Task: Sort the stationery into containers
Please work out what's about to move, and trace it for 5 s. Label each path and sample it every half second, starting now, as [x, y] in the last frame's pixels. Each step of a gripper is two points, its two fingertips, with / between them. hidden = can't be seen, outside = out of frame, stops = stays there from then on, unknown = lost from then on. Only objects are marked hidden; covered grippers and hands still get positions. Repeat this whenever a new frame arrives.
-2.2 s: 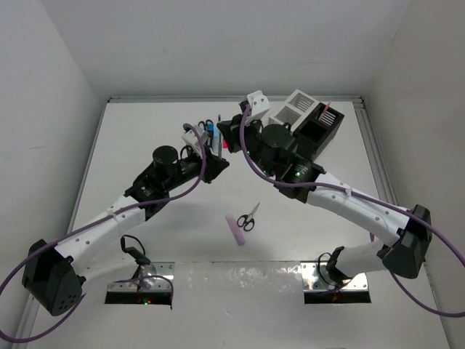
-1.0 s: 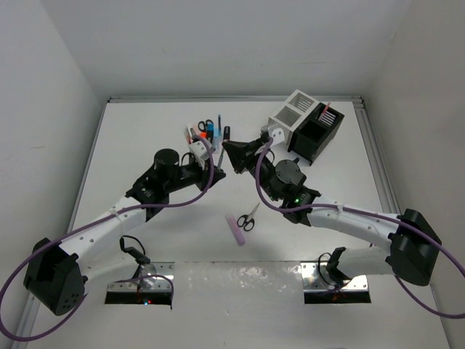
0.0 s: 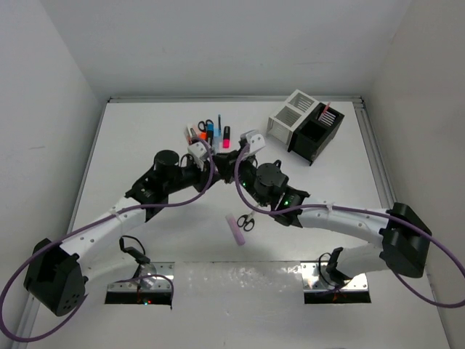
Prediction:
grey pen: [214, 159] [209, 142] [209, 139] [210, 139] hidden hidden hidden hidden hidden [325, 111] [325, 111]
robot's left gripper: [220, 173]/[222, 175] [221, 146]/[223, 148] [223, 151]/[225, 153] [225, 154]/[227, 156] [200, 139]/[223, 153] [177, 142]/[203, 148] [178, 146]/[203, 151] [178, 143]/[203, 148] [178, 143]/[203, 148] [171, 145]/[197, 146] [151, 161]/[176, 154]
robot's right gripper: [212, 156]/[214, 155] [225, 172]/[231, 167] [213, 145]/[221, 137] [205, 140]/[207, 138] [262, 103]/[263, 103] [331, 99]/[332, 99] [335, 101]/[336, 101] [331, 109]/[332, 109] [318, 109]/[334, 112] [249, 158]/[258, 154] [231, 226]/[237, 220]

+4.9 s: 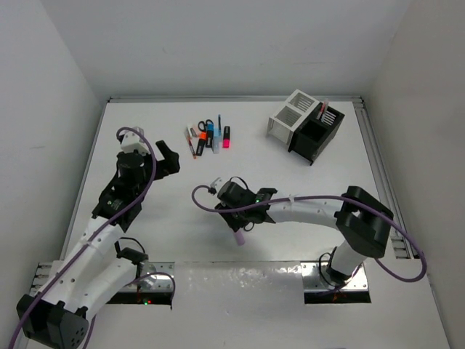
lilac highlighter: [235, 229] hidden hidden [219, 193] [212, 191] [203, 188] [201, 188] [204, 179] [214, 170] [216, 169] [247, 127]
robot's left gripper: [151, 160]/[177, 154] [150, 162]/[176, 156] [163, 160]/[186, 165] [190, 169]/[196, 196] [198, 172]/[196, 195] [201, 176]/[197, 192] [199, 184]/[198, 187] [209, 179]/[210, 183] [221, 176]/[221, 179] [222, 175]/[223, 178] [204, 148]/[220, 162]
robot's right gripper: [230, 224]/[236, 218] [233, 241]/[239, 235] [239, 238]/[241, 236] [224, 201]/[227, 199] [216, 199]/[218, 197] [202, 194]/[205, 192] [200, 194]/[205, 191] [231, 148]/[238, 143] [215, 168]/[227, 154] [210, 164]/[213, 160] [240, 127]/[244, 124]

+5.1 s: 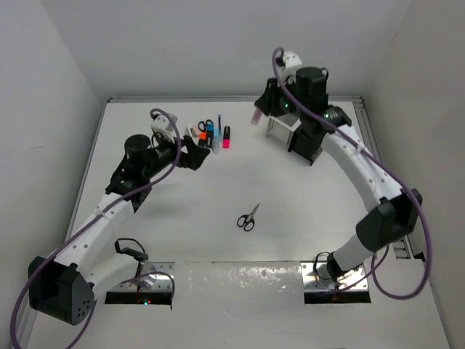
lilac highlighter: [259, 112] [298, 92] [302, 98] [301, 104] [303, 106] [304, 107] [304, 107] [304, 107] [304, 107] hidden hidden
orange-capped black highlighter: [201, 143] [201, 143] [201, 143] [201, 143] [201, 143] [201, 143] [201, 143] [201, 144] [201, 142] [201, 130] [217, 122]
robot's left gripper: [188, 141]/[210, 150] [166, 141]/[191, 141] [170, 128]/[192, 127] [187, 133]/[199, 133] [195, 137]/[205, 139] [197, 137]/[205, 138] [197, 143]/[205, 144] [199, 145]/[205, 146] [199, 145]/[205, 146] [200, 126]/[206, 129] [217, 120]/[222, 125]
robot's right gripper: [257, 103]/[262, 101] [306, 77]/[311, 77] [302, 88]/[307, 88] [294, 94]/[304, 96] [291, 81]/[304, 82] [288, 87]/[300, 88] [288, 90]/[301, 91] [292, 90]/[305, 90] [285, 91]/[298, 90] [253, 102]/[264, 100] [230, 104]/[241, 103]

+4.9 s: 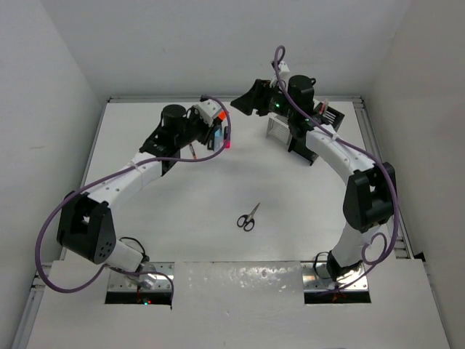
orange-capped black highlighter: [217, 123] [224, 116] [259, 98] hidden hidden hidden hidden hidden hidden hidden hidden
robot's left gripper: [215, 121]/[220, 126] [222, 118]/[227, 123] [212, 110]/[234, 125] [193, 120]/[217, 129] [187, 128]/[211, 135] [203, 132]/[211, 134] [204, 138]/[212, 140] [204, 137]/[212, 138] [207, 135]/[215, 137] stops
robot's right gripper: [232, 102]/[243, 101] [223, 113]/[228, 112] [255, 94]/[257, 94] [306, 74]/[309, 75] [301, 90]/[309, 91] [289, 92]/[298, 92] [274, 99]/[283, 99] [275, 103]/[284, 102] [275, 107]/[284, 106] stops

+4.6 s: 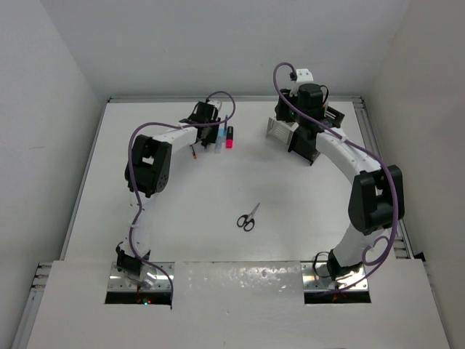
blue-capped black highlighter: [209, 136] [210, 135] [216, 116] [227, 114] [236, 112] [259, 104] [298, 83] hidden hidden hidden [299, 103]
robot's left gripper: [206, 137]/[213, 139] [208, 137]/[213, 138] [211, 116]/[216, 119] [234, 115]/[237, 121] [238, 113]/[241, 118] [231, 106]/[248, 126] [206, 113]/[229, 124] [198, 135]/[221, 142] [206, 134]/[227, 139] [215, 109]/[235, 115] [179, 125]/[188, 126]
robot's right gripper: [276, 108]/[287, 107] [277, 110]/[287, 109] [264, 107]/[277, 105] [240, 104]/[253, 100] [238, 108]/[247, 105] [247, 108]/[249, 108] [310, 74]/[313, 75] [306, 92]/[308, 92] [294, 98]/[308, 99] [286, 96]/[293, 96] [228, 127]/[239, 125]

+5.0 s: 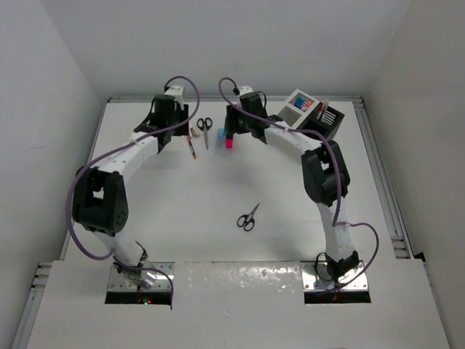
pink-capped black highlighter: [230, 137] [230, 137] [230, 137] hidden [243, 103] [265, 93] [298, 76] [303, 81] [302, 87] hidden hidden
robot's left gripper: [178, 125]/[188, 126] [173, 144]/[183, 144] [173, 146]/[184, 145] [172, 144]/[183, 143] [185, 141]/[193, 144] [193, 134]/[202, 144] [194, 134]/[203, 144] [192, 136]/[202, 146] stops
robot's right gripper: [228, 127]/[239, 125] [227, 134]/[236, 133] [227, 143]/[234, 142] [232, 143]/[237, 143] [239, 133]/[244, 132] [267, 110]/[272, 110] [298, 93]/[303, 93] [301, 95]/[305, 95] [299, 97]/[303, 97] [299, 99]/[304, 100] [297, 101]/[305, 102]

